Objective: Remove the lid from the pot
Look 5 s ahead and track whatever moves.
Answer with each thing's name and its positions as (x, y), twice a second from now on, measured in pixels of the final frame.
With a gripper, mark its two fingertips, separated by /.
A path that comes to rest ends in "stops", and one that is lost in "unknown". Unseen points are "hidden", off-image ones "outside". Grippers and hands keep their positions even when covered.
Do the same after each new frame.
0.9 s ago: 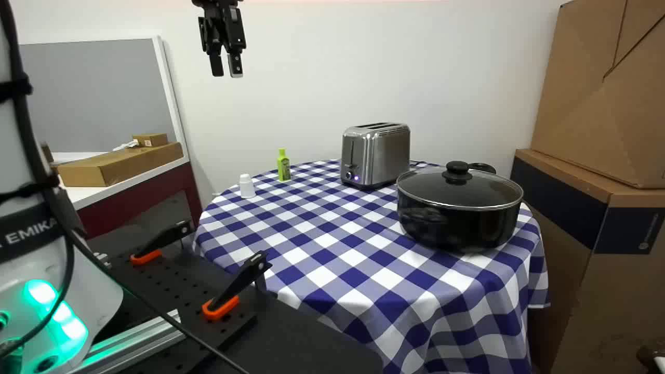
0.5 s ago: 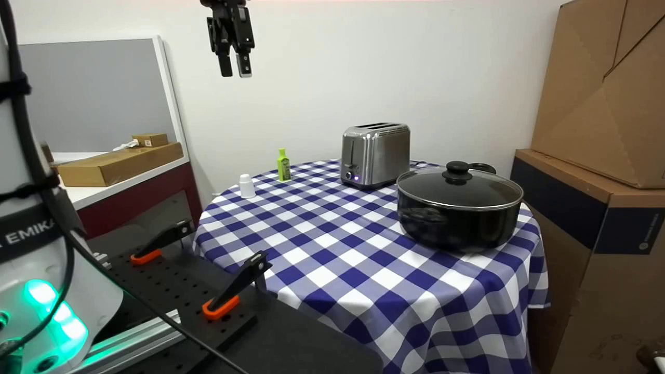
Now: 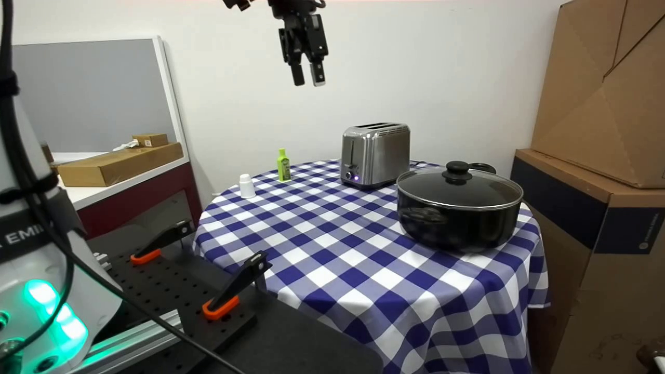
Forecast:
glass lid with black knob: (459, 186) (459, 186) (459, 186) (459, 186) (459, 186) (459, 186) (456, 177) (451, 160) (446, 143) (399, 128) (334, 155)
gripper: (319, 85)/(300, 86) (391, 103)/(374, 96) (435, 130)/(420, 118) (463, 145)/(448, 132) (471, 159)/(455, 147) (468, 167)/(453, 155) (462, 171)/(450, 162) (463, 172)/(455, 165) (455, 149)/(447, 144) (411, 108)/(401, 106) (339, 142)/(329, 139)

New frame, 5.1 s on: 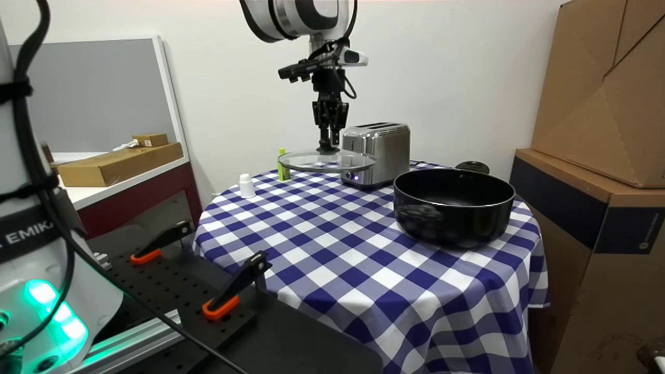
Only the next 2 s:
glass lid with black knob: (326, 160) (326, 196) (321, 210) stops
gripper: (336, 146)/(327, 144) (334, 183)/(325, 179) (326, 197)/(317, 193) (324, 197)/(306, 189) (324, 160)/(303, 153)

